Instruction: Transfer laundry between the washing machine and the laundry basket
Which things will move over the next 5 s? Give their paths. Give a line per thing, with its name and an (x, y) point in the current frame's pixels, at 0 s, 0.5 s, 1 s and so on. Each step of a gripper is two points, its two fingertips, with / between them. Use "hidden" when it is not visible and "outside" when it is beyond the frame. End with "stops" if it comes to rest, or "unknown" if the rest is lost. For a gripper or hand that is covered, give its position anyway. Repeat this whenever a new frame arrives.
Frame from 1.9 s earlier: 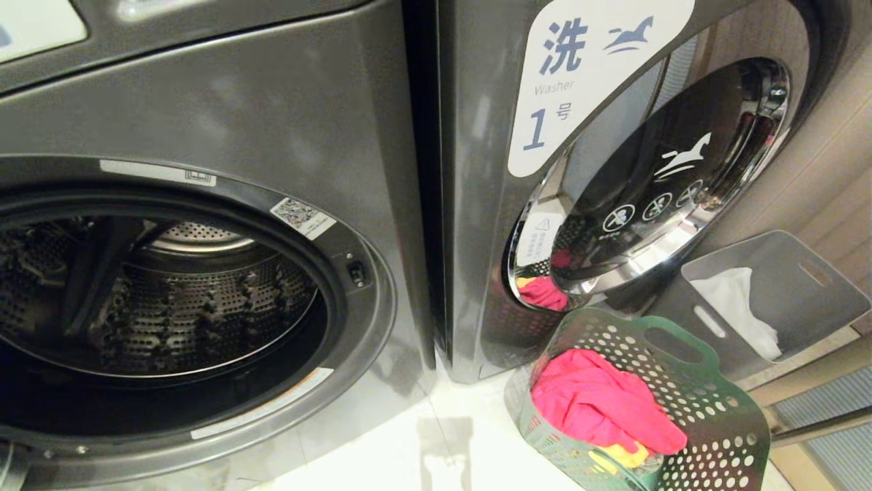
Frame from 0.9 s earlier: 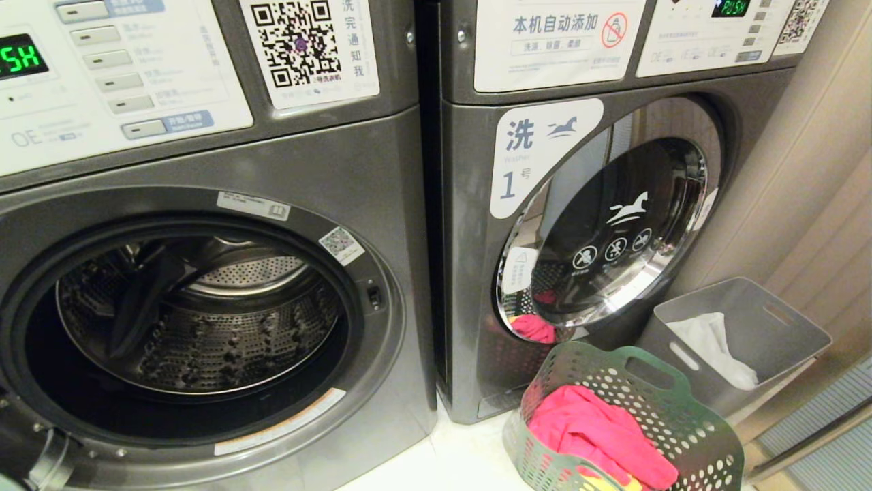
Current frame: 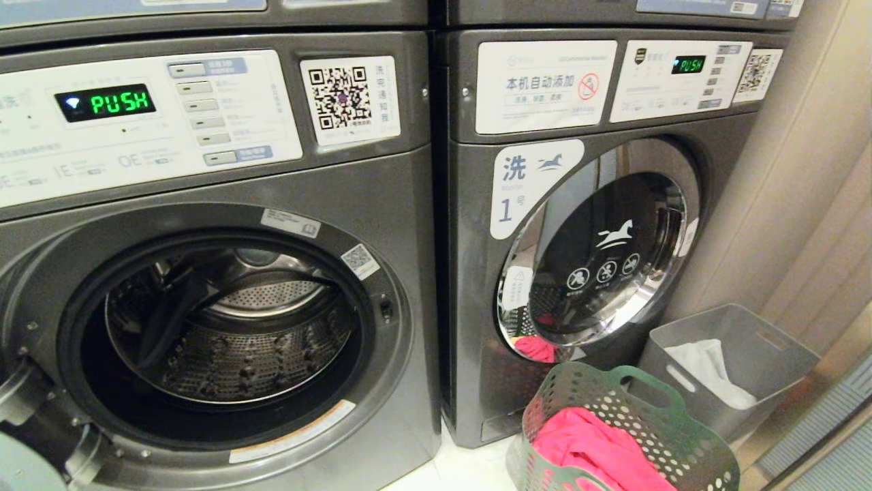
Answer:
round glass washing machine door: (19, 468) (47, 426) (74, 385) (106, 348) (132, 325) (139, 315) stops

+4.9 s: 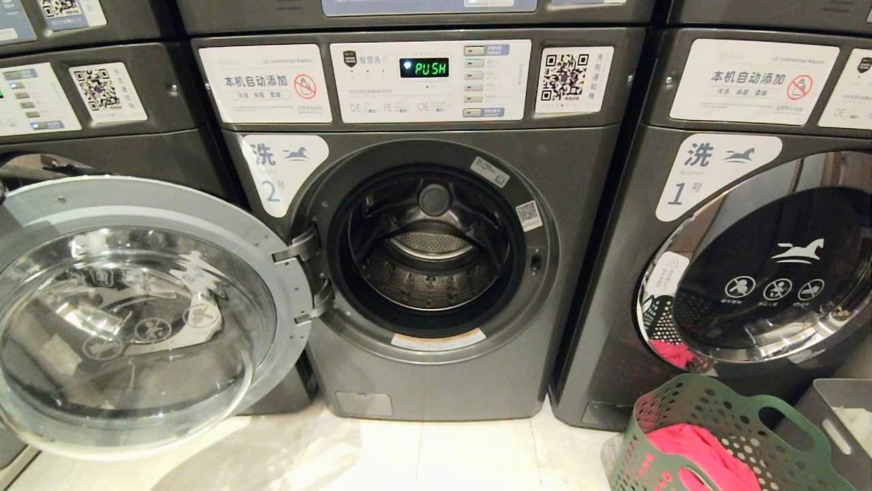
round glass washing machine door: (138, 318) (138, 333) (145, 351) (157, 363) (168, 367) (190, 370) (296, 362) (417, 295) (425, 259) stops
left gripper: outside outside outside outside (8, 295)/(11, 286) (49, 291)/(53, 281) (191, 264)/(196, 253) (394, 192)/(392, 182) (325, 107)/(322, 97) (284, 57)/(282, 47) (236, 20)/(234, 11)

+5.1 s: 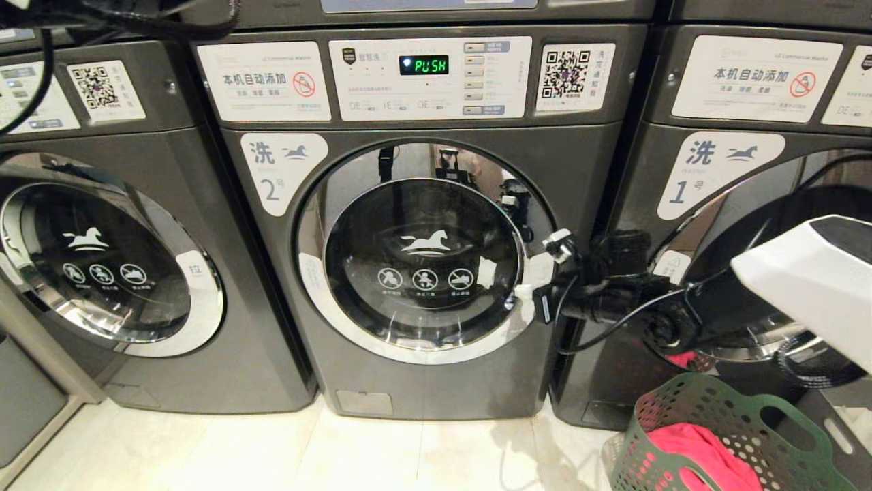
left gripper: (218, 14)/(215, 5) (214, 26)/(211, 17) (219, 38)/(216, 28) (221, 45)/(219, 35) (217, 47)/(214, 37) (221, 86)/(219, 76) (131, 325)/(129, 312) outside outside outside outside
right gripper: (516, 295)/(516, 288) (543, 283)/(543, 278) (544, 277)/(544, 272) (536, 274)/(536, 269) (533, 271)/(533, 266) (557, 277)/(557, 272) (689, 383)/(692, 375) outside outside outside outside

